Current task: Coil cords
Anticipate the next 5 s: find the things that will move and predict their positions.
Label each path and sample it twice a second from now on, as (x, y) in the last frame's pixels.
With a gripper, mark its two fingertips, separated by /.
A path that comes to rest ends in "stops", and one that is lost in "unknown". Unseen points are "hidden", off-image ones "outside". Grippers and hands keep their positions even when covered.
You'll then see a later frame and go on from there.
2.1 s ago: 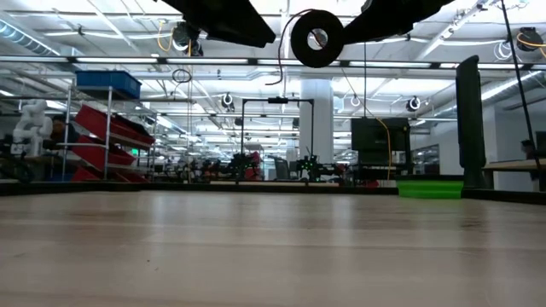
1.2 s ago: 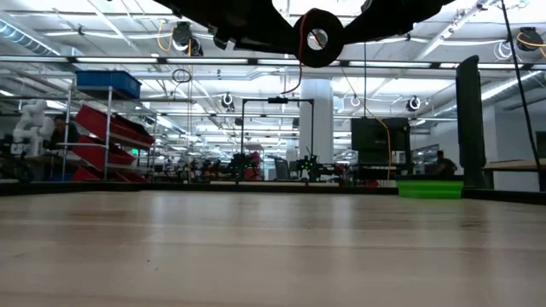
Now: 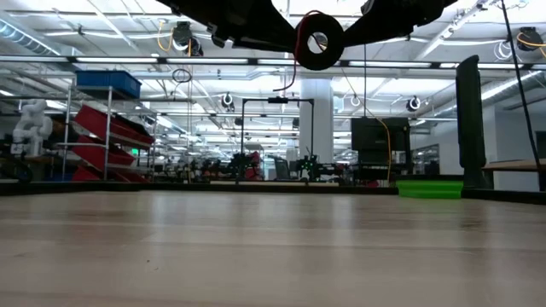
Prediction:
black wire spool: (319, 42) (319, 39) (317, 29) (316, 24) (317, 22) (318, 20) (318, 20) (318, 22) (318, 21) (317, 24) (316, 28)
red wire: (304, 43) (302, 37) (301, 30) (301, 26) (301, 24) (301, 22) (301, 22) (303, 24) (302, 23) (302, 25) (302, 29)
robot's left gripper: (293, 47)/(301, 44) (289, 30)/(297, 26) (295, 23)/(302, 17) (296, 20)/(303, 14) (301, 15)/(302, 15) (308, 6)/(309, 4) (306, 8)/(311, 1) (306, 9)/(309, 4) (307, 7)/(307, 7) (305, 12)/(305, 12) (300, 25)/(300, 25)
robot's right gripper: (335, 46)/(335, 46) (335, 42)/(335, 42) (331, 29)/(331, 29) (331, 29)/(331, 29) (331, 29)/(331, 29) (331, 29)/(331, 29) (331, 29)/(331, 29) (331, 29)/(331, 29) (331, 29)/(331, 29) (340, 40)/(338, 42) (358, 1)/(352, 6)

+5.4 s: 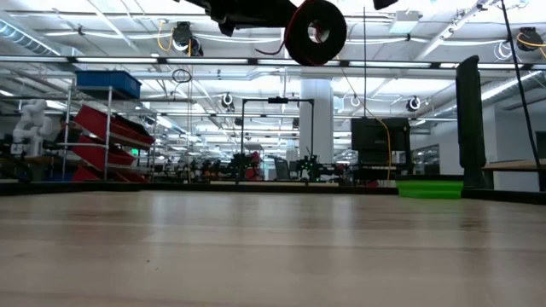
black wire spool: (316, 32) (319, 29) (321, 28) (322, 27) (322, 27) (321, 29) (317, 38) (317, 38) (316, 41) stops
robot's left gripper: (304, 20)/(304, 20) (306, 16)/(306, 16) (306, 16)/(306, 16) (307, 14)/(307, 14) (307, 14)/(307, 14) (305, 19)/(305, 19) (302, 26)/(302, 26) (301, 28)/(301, 28) stops
robot's right gripper: outside outside/(332, 3) (337, 2)/(331, 7) (336, 3)/(331, 9) (332, 14)/(329, 17) (333, 16)/(332, 17) (336, 21)/(335, 22) (339, 23)/(337, 25) (341, 26)/(339, 27) (345, 33)/(343, 34) (348, 39)/(346, 40)

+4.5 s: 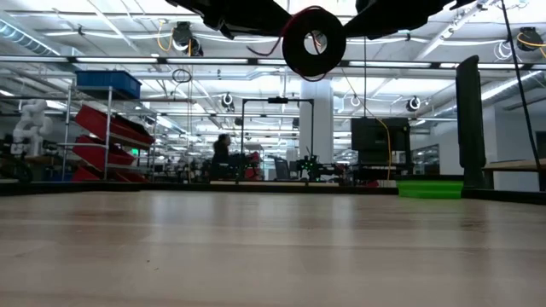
robot's right gripper: (345, 33)/(343, 34) (348, 39)/(346, 40) (344, 25)/(342, 26) (343, 13)/(336, 18) (332, 20)/(325, 23) (327, 23)/(320, 25) (333, 15)/(324, 20) (335, 20)/(326, 26) outside/(341, 5) (348, 4)/(338, 10) (340, 16)/(333, 20)

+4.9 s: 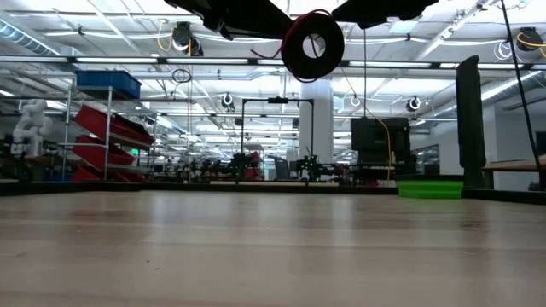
black wire spool: (313, 46) (313, 46) (312, 46) (312, 46) (312, 46) (313, 47) (314, 46) (322, 24) (326, 4) (327, 1) hidden
red wire: (303, 44) (303, 44) (303, 45) (303, 44) (304, 45) (308, 46) (311, 45) (323, 27) (325, 11) (328, 6) hidden
robot's left gripper: (299, 34)/(299, 34) (299, 34)/(299, 34) (299, 34)/(299, 34) (299, 35)/(299, 35) (299, 35)/(299, 35) (298, 35)/(298, 35) (299, 34)/(299, 34) (308, 6)/(308, 6) outside outside outside
robot's right gripper: (342, 12)/(334, 17) (342, 24)/(334, 27) (336, 38)/(329, 40) (336, 35)/(334, 36) (339, 38)/(337, 39) (343, 36)/(341, 37) (349, 45)/(346, 46) (364, 37)/(361, 38) (370, 27)/(366, 28) (363, 15)/(360, 16) (390, 38)/(381, 42)

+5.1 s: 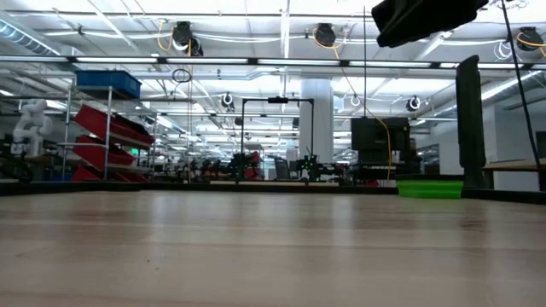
red wire: hidden hidden hidden hidden hidden (337, 1) (355, 5) (373, 8) (389, 10) (390, 3) (233, 47)
robot's right gripper: (392, 38)/(383, 42) outside outside outside outside outside outside (405, 19)/(394, 25) outside/(418, 5) outside/(422, 1) outside/(395, 3)

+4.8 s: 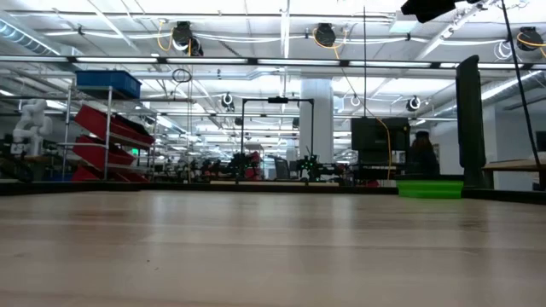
red wire: (229, 47) (242, 46) (255, 45) (265, 46) (272, 51) (278, 56) (280, 60) (279, 61) (281, 62) stops
robot's right gripper: (412, 5)/(405, 10) outside outside outside outside outside outside outside outside outside outside

